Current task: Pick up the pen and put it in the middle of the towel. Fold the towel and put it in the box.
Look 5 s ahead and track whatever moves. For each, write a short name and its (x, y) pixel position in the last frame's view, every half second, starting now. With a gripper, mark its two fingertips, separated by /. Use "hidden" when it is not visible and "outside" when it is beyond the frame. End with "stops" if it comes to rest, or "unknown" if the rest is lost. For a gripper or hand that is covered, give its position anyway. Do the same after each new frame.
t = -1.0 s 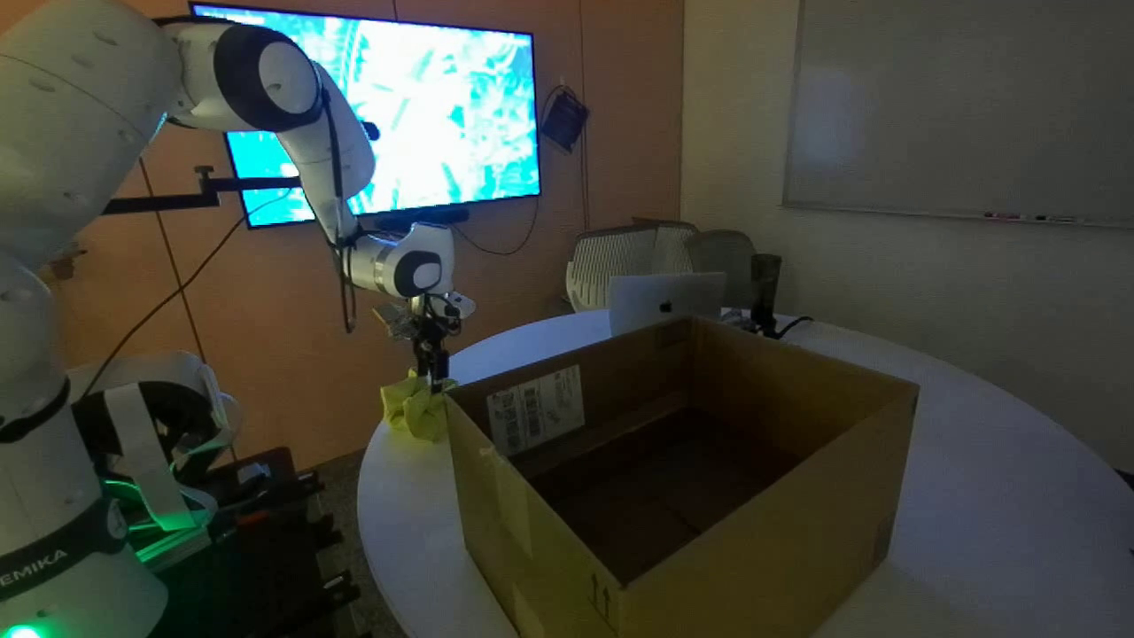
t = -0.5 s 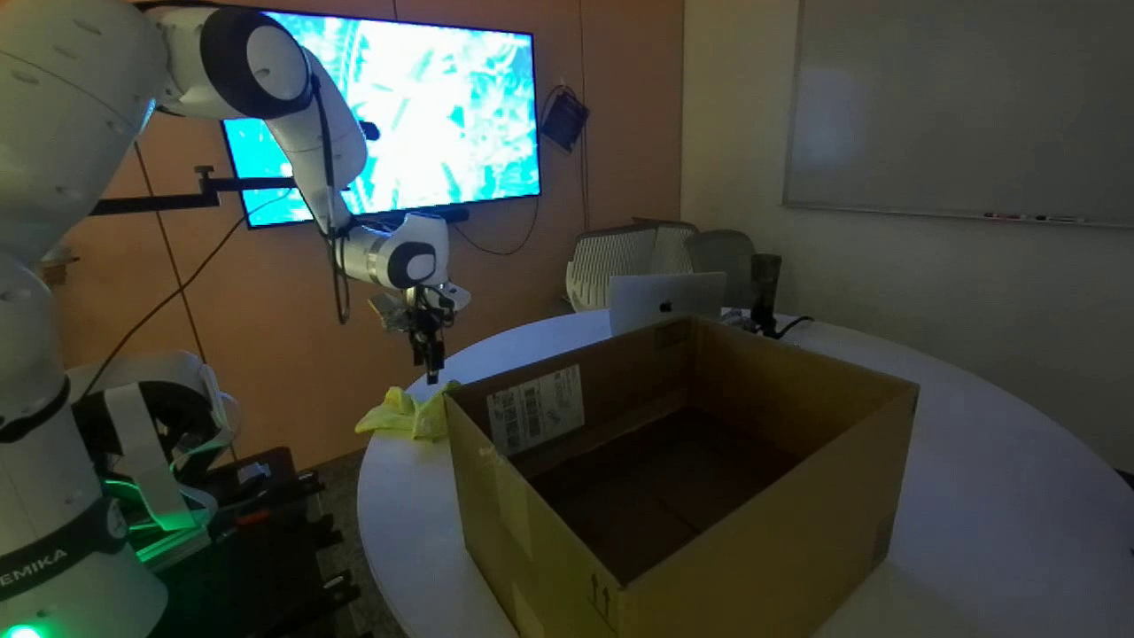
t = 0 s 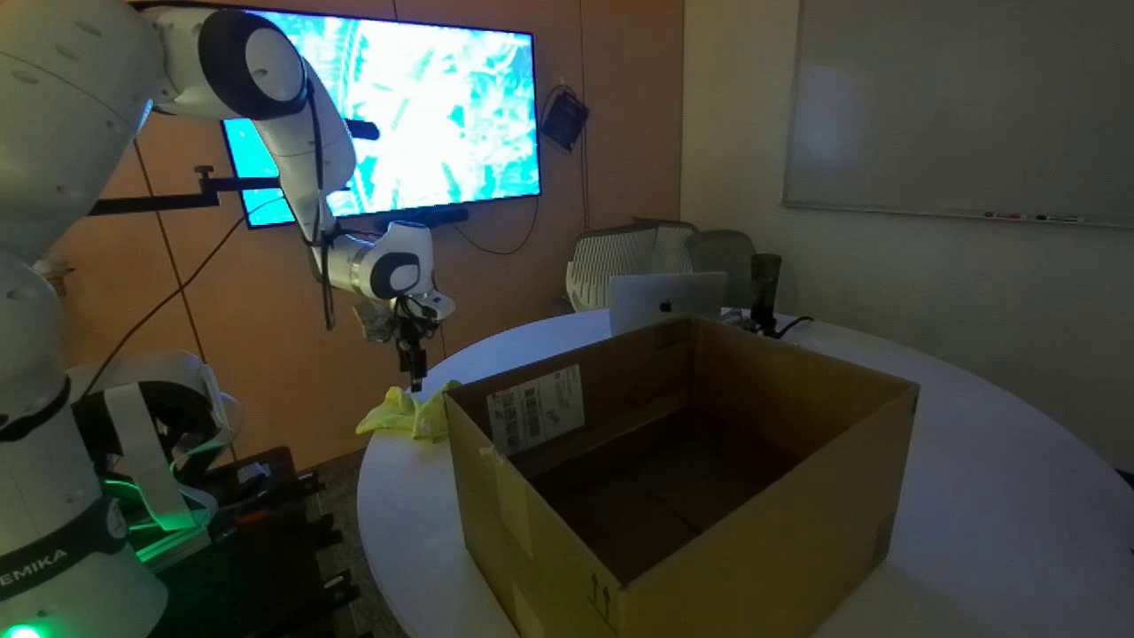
yellow towel: (413, 415) (413, 415) (413, 415) (413, 415) (419, 413) (436, 412) (476, 388) (532, 340) (603, 283) (653, 289) (643, 385)
gripper: (417, 389)/(406, 370) (421, 402)/(412, 383) (424, 420)/(416, 401) (426, 429)/(417, 411) (429, 431)/(426, 422) (436, 428)/(436, 427) (477, 390)/(477, 389) (528, 335)/(527, 335) (606, 268)/(605, 268) (659, 264)/(659, 264) (637, 389)/(638, 387)

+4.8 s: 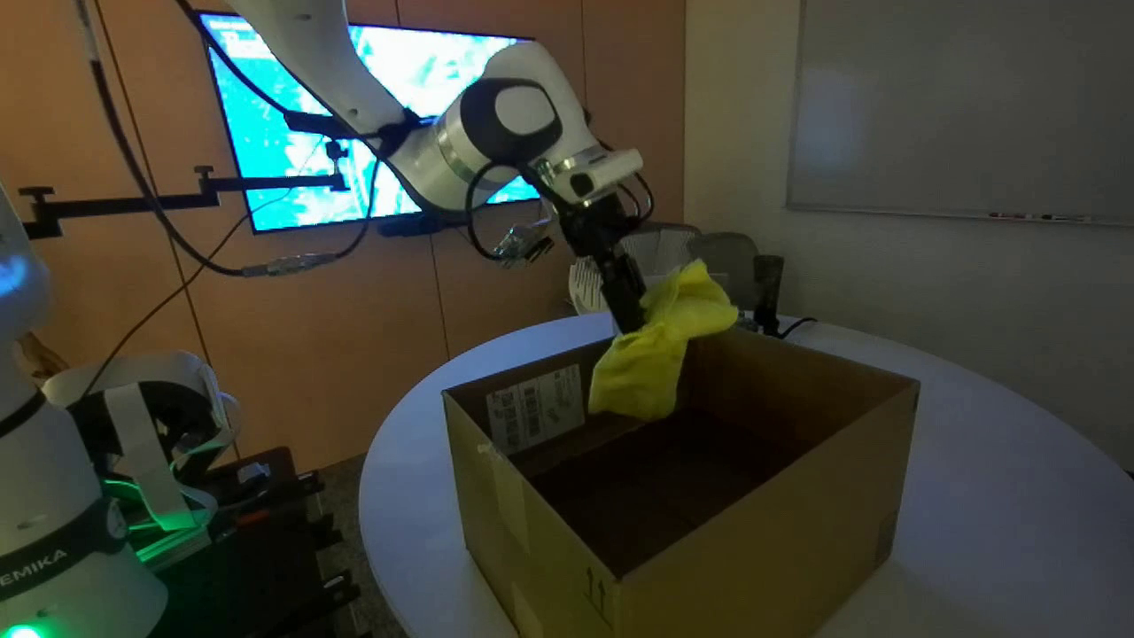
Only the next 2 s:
yellow towel: (657, 346) (622, 444) (619, 506) (618, 546) (618, 546)
gripper: (655, 332)/(655, 331) (609, 452)/(610, 450) (590, 490)/(591, 476) (603, 441)/(602, 413) (590, 296)/(583, 284)

